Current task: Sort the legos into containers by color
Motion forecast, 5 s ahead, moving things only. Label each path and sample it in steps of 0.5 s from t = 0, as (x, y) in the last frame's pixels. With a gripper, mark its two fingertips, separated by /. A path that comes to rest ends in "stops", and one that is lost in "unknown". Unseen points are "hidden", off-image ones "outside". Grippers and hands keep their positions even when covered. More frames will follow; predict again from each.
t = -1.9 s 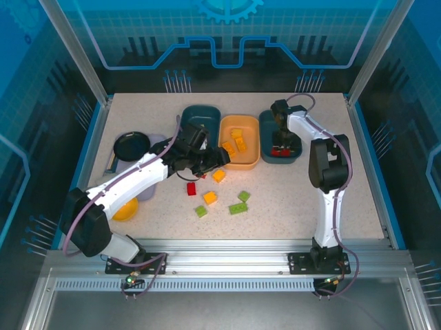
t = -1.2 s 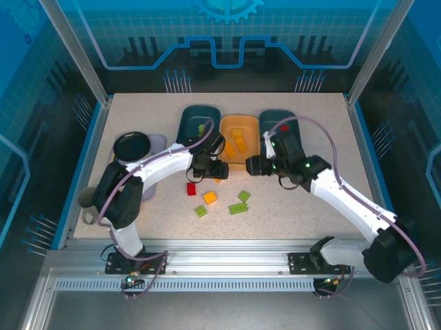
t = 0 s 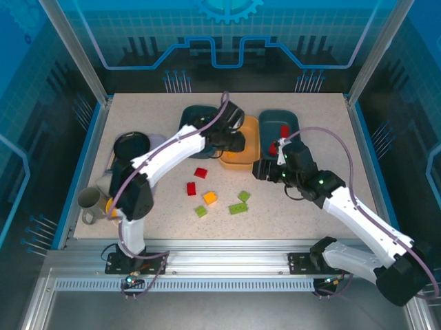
small orange lego brick: (231, 152) (239, 157) hidden hidden hidden hidden (240, 158) stops
small red lego brick: (192, 188) (192, 188) (192, 188) (195, 187) (203, 185) (222, 172) (270, 130) (272, 135) stops
robot's left gripper: (233, 146)/(240, 147) (234, 156)/(246, 156) (185, 154)/(201, 147) (136, 203)/(152, 192) (137, 205)/(152, 194) (175, 184)/(190, 175) (212, 154)/(227, 146) (208, 159)/(223, 151) (185, 185)/(202, 180) (187, 216)/(205, 210) (194, 218)/(208, 212)
robot's right gripper: (256, 166)/(272, 167) (258, 157)/(275, 158) (217, 178)/(233, 171) (184, 185)/(203, 181) (191, 189)/(199, 187) (221, 162)/(228, 161) (267, 124)/(273, 126) (266, 129)/(278, 133) (243, 144)/(257, 141) (237, 213)/(251, 206) (237, 212)/(251, 205)

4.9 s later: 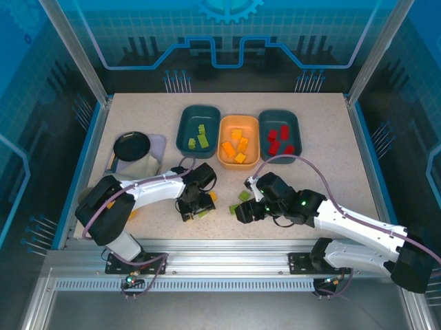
small green lego brick: (201, 211) (198, 209) (192, 153) (191, 131) (192, 131) (192, 131) (192, 131) hidden hidden hidden hidden
robot's left gripper: (192, 218)/(208, 212) (193, 212)/(200, 210) (190, 144)/(196, 141) (191, 133)/(196, 130) (185, 129)/(198, 121) (157, 174)/(171, 161) (149, 190)/(162, 176) (153, 189)/(166, 176) (205, 157)/(220, 149) (227, 145)/(242, 138) (208, 168)/(225, 162)
robot's right gripper: (237, 212)/(251, 205) (235, 212)/(249, 205) (210, 156)/(225, 154) (211, 143)/(226, 144) (201, 166)/(216, 160) (197, 181)/(209, 168) (195, 179)/(204, 170) (201, 179)/(205, 175) (263, 124)/(270, 124) (271, 122)/(276, 124) (268, 122)/(280, 125)

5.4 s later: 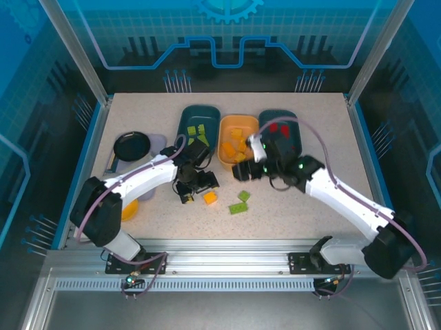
small orange lego brick: (210, 197) (220, 175) (229, 153) (238, 135) (244, 134) (249, 133) (249, 133) (249, 133) (249, 133) (249, 133) hidden
small green lego brick: (244, 196) (244, 196) (244, 196) (244, 196) (244, 196) (244, 196) (244, 196) (244, 196) hidden (207, 127) (209, 121)
robot's left gripper: (193, 200)/(213, 190) (202, 205)/(217, 197) (213, 179)/(220, 176) (242, 129)/(248, 125) (242, 130)/(253, 124) (226, 133)/(241, 126) (232, 189)/(250, 192) (239, 194)/(250, 199) (240, 191)/(246, 194) (203, 125)/(210, 122) (207, 119)/(213, 116)
robot's right gripper: (235, 169)/(250, 163) (244, 203)/(259, 197) (247, 184)/(263, 181) (263, 129)/(278, 135) (269, 136)/(283, 143) (264, 153)/(281, 154) (269, 200)/(286, 198) (274, 204)/(291, 203) (273, 204)/(289, 204) (239, 161)/(255, 162) (234, 125)/(247, 132)

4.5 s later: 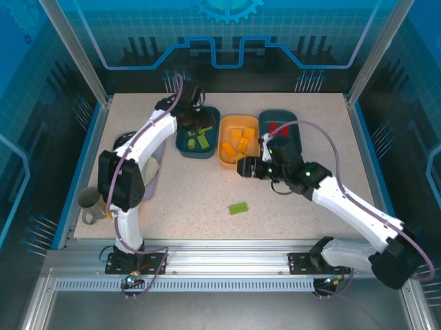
long green lego brick: (238, 208) (238, 208) (238, 208) (238, 208) (238, 208) hidden (238, 209) (238, 210) (224, 179) (216, 152) (211, 129)
robot's left gripper: (204, 127)/(211, 124) (208, 119)/(213, 115) (199, 123)/(204, 119) (191, 127)/(203, 118) (227, 173)/(244, 179) (229, 203)/(241, 217) (235, 204)/(241, 214) (235, 207)/(240, 213) (224, 190)/(231, 194) (201, 131)/(208, 129) (206, 123)/(211, 120)
robot's right gripper: (240, 165)/(256, 165) (234, 125)/(247, 132) (233, 128)/(246, 135) (234, 133)/(248, 138) (259, 175)/(275, 172) (274, 200)/(290, 199) (275, 200)/(290, 201) (275, 199)/(291, 200) (270, 196)/(285, 196) (237, 145)/(251, 149) (220, 123)/(233, 128)

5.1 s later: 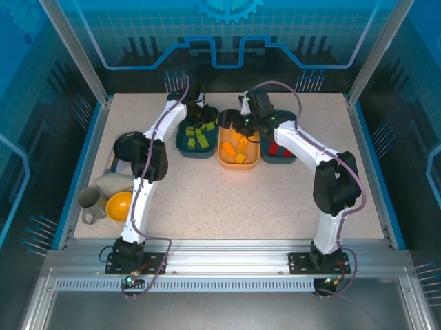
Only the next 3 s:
robot's left gripper: (207, 125)/(213, 122) (203, 125)/(215, 119) (178, 144)/(199, 134) (130, 184)/(158, 181) (133, 174)/(157, 171) (141, 154)/(163, 152) (139, 158)/(162, 155)
robot's right gripper: (219, 122)/(232, 127) (220, 121)/(234, 125) (250, 147)/(273, 143) (285, 181)/(311, 177) (289, 164)/(314, 163) (283, 157)/(306, 153) (285, 156)/(308, 152)

